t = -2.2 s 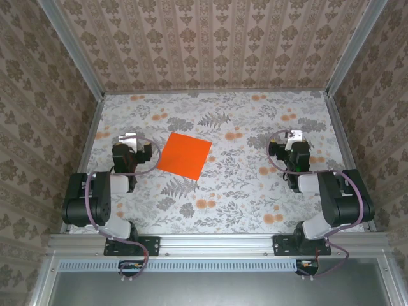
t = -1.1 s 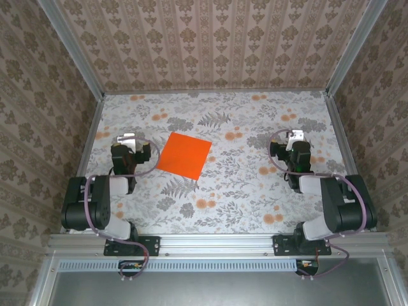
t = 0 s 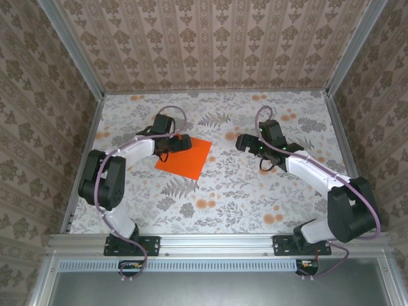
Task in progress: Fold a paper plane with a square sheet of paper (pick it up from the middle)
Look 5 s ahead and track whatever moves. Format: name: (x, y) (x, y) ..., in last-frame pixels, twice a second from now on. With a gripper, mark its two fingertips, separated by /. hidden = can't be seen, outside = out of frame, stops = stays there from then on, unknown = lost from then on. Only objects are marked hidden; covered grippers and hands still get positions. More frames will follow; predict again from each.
orange paper sheet: (184, 156) (193, 159) (208, 164) (214, 166) (214, 166) (220, 173) (222, 174) (222, 174) (222, 174) (221, 174) (210, 167)
robot's left gripper: (167, 149)/(187, 144) (173, 162)/(192, 155) (201, 170)/(218, 159) (168, 150)/(183, 135) (162, 155)/(177, 141) (162, 156)/(177, 142) (162, 156)/(178, 143) (163, 158)/(179, 145) (164, 159)/(179, 145) (164, 159)/(179, 145) (173, 163)/(186, 151)
robot's right gripper: (240, 142)/(260, 148) (236, 147)/(255, 152) (237, 149)/(257, 155) (203, 165)/(219, 166) (197, 179)/(211, 179) (220, 197)/(235, 191) (220, 174)/(243, 171) (212, 172)/(234, 171) (212, 174)/(232, 173) (214, 173)/(230, 173) (205, 169)/(211, 170)

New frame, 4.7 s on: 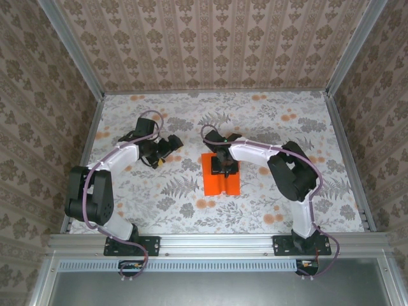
orange paper sheet: (221, 173) (203, 163) (203, 159) (204, 160) (209, 167) (212, 171) (215, 174) stops
robot's left gripper: (165, 160)/(180, 147) (182, 164)/(194, 153) (193, 160)/(200, 152) (195, 157)/(199, 152) (200, 162)/(201, 161) (203, 164)/(203, 164) (205, 167)/(208, 165) (189, 163)/(200, 156) (179, 165)/(196, 157) (187, 169)/(203, 162) (194, 168)/(206, 163)
robot's right gripper: (216, 173)/(227, 173) (203, 159)/(207, 162) (203, 155)/(207, 159) (205, 156)/(208, 161) (208, 164)/(214, 170) (213, 167)/(224, 173) (220, 172)/(228, 175) (221, 173)/(229, 175) stops

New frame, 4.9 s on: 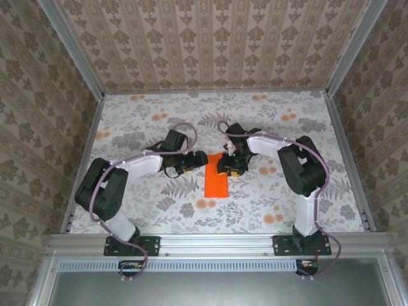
robot's left gripper: (192, 168)/(206, 163) (203, 167)/(210, 165) (207, 170)/(211, 169) (210, 171)/(211, 171) (210, 173)/(210, 173) stops
robot's right gripper: (221, 176)/(230, 177) (221, 176)/(230, 177) (221, 176)/(230, 177) (221, 176)/(230, 177) (220, 174)/(230, 176) (222, 163)/(227, 164) (217, 174)/(218, 174) (219, 175)/(219, 175) (231, 172)/(231, 172) (218, 171)/(218, 171) (230, 164)/(230, 164)

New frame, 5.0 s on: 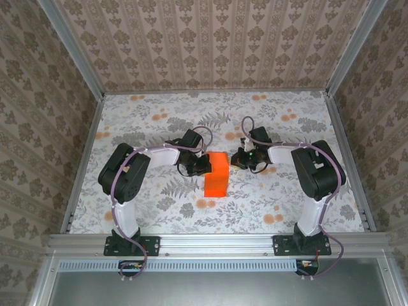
robot's right gripper: (230, 164)/(230, 164) (219, 164)/(219, 164) (229, 154)/(229, 154) (222, 159)/(223, 159) (227, 157)/(228, 157) (221, 178)/(221, 178) (233, 181)/(233, 181) (220, 183)/(220, 183) (228, 192)/(229, 192) (220, 186)/(220, 186) (222, 192)/(222, 192)

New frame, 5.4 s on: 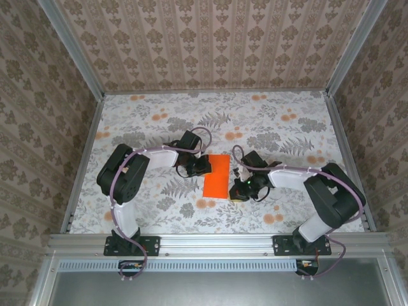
orange paper sheet: (217, 176) (216, 176) (214, 175) (214, 175) (213, 175) (210, 173) stops
robot's left gripper: (209, 175)/(209, 175) (209, 175)/(209, 175) (210, 173)/(210, 173) (200, 161)/(211, 158) (179, 166)/(197, 158) (180, 169)/(197, 161) (187, 176)/(205, 168) (191, 180)/(205, 172) (192, 187)/(206, 179) (195, 189)/(207, 183) (198, 184)/(209, 179)
robot's right gripper: (230, 200)/(230, 200) (221, 191)/(221, 191) (229, 199)/(229, 199) (228, 173)/(233, 174) (217, 166)/(223, 169) (211, 165)/(217, 167) stops

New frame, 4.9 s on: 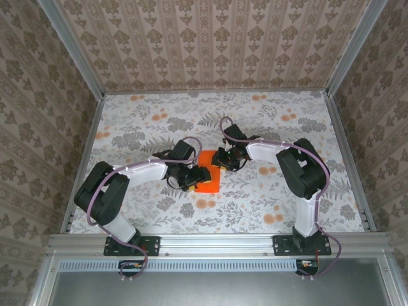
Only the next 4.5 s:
robot's left gripper: (197, 186)/(209, 181) (199, 180)/(208, 174) (200, 181)/(206, 177) (200, 186)/(206, 182) (202, 185)/(208, 182) (208, 179)/(215, 175) stops
robot's right gripper: (214, 165)/(219, 167) (213, 165)/(218, 167) (214, 171)/(220, 173) (215, 178)/(217, 179) (215, 177)/(218, 178) (215, 177)/(218, 179) (218, 171)/(224, 174) (221, 169)/(227, 172) (221, 170)/(227, 174) (220, 174)/(225, 176)

